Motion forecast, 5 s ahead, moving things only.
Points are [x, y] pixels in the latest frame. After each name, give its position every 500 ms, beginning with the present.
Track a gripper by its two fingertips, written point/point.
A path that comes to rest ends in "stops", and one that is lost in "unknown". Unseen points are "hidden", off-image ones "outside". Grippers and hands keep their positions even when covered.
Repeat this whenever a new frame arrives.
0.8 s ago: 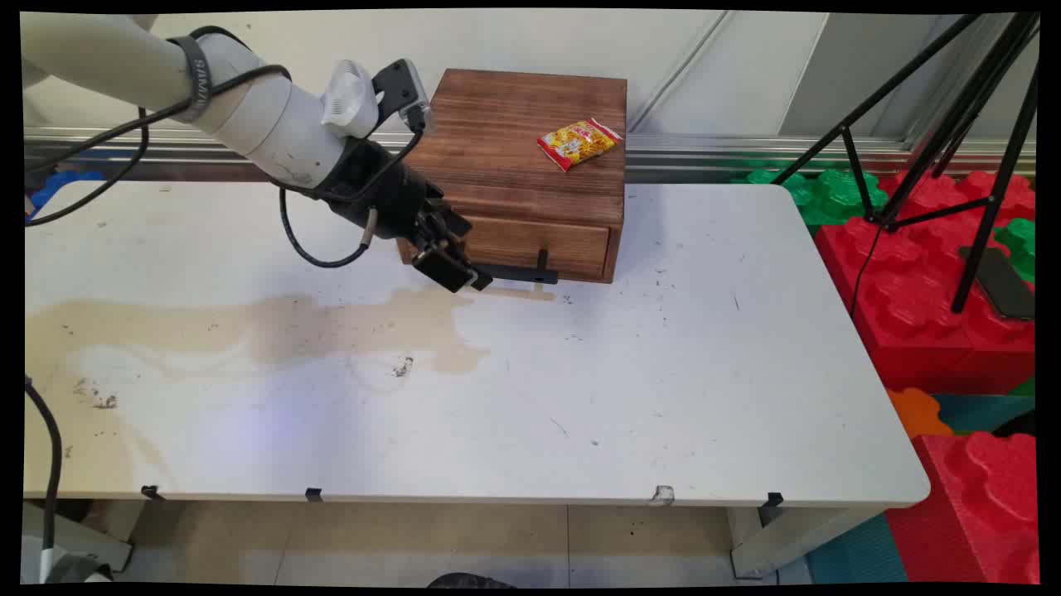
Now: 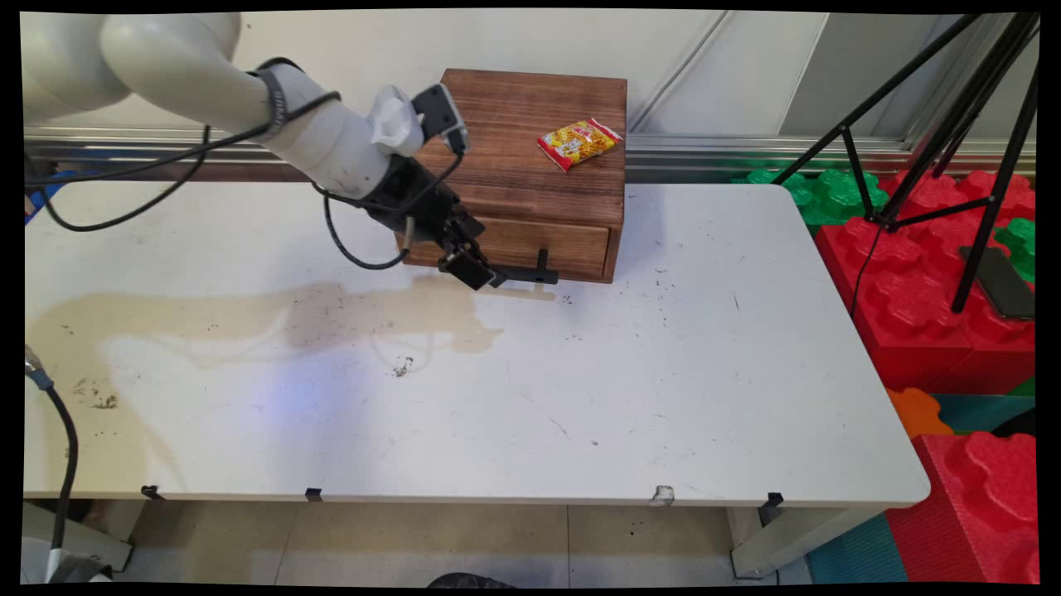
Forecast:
wooden drawer with black handle: [512, 212] [512, 212] [512, 212] [512, 214] [512, 216] [512, 218] [510, 224] [507, 236] [505, 248] [503, 260] [499, 272]
blue snack packet: hidden hidden hidden hidden hidden hidden hidden [502, 237] [501, 244] [497, 259] [493, 271]
dark green and orange snack packet: hidden hidden hidden hidden hidden hidden hidden [555, 225] [555, 231] [553, 244] [551, 255]
black robot gripper: [501, 281]/[482, 230] [513, 293]/[497, 239] [518, 303]/[505, 249] [514, 313]/[506, 259] [507, 323]/[506, 267] [504, 331]/[507, 273] [506, 341]/[511, 282] [509, 360]/[516, 298] [510, 380]/[516, 316] [508, 401]/[513, 337] [504, 421]/[508, 354]

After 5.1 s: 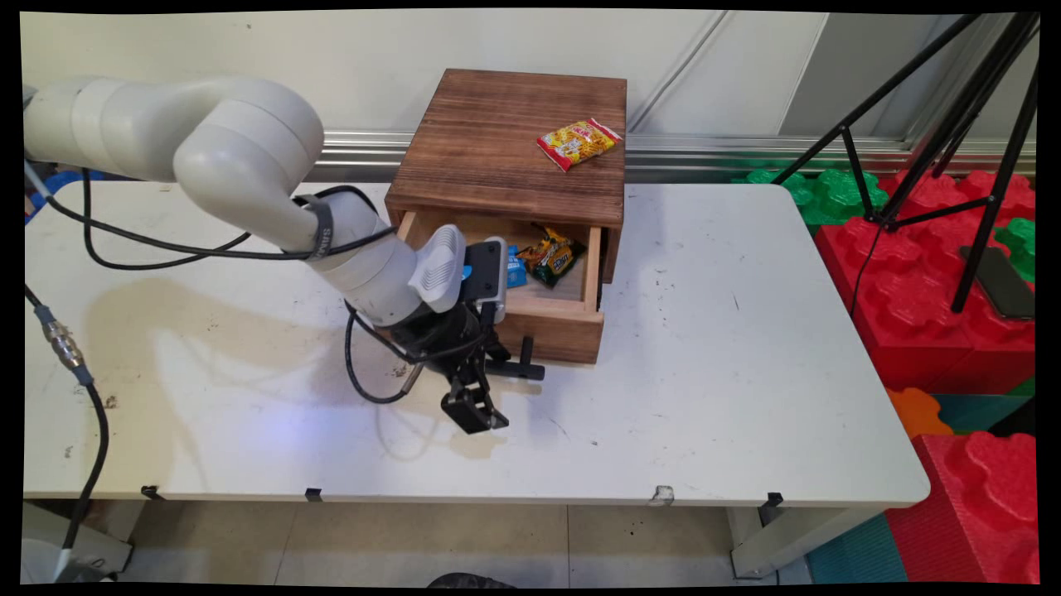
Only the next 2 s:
wooden drawer with black handle: [499, 273] [496, 287] [492, 300] [491, 310] [487, 321]
blue snack packet: [492, 273] [488, 289] [482, 303] [479, 315] [476, 328]
dark green and orange snack packet: [550, 257] [549, 271] [547, 285] [545, 296] [542, 308]
black robot gripper: [504, 424]/[507, 356] [501, 449]/[504, 378] [499, 472]/[501, 397] [495, 493]/[499, 415] [491, 512]/[496, 432]

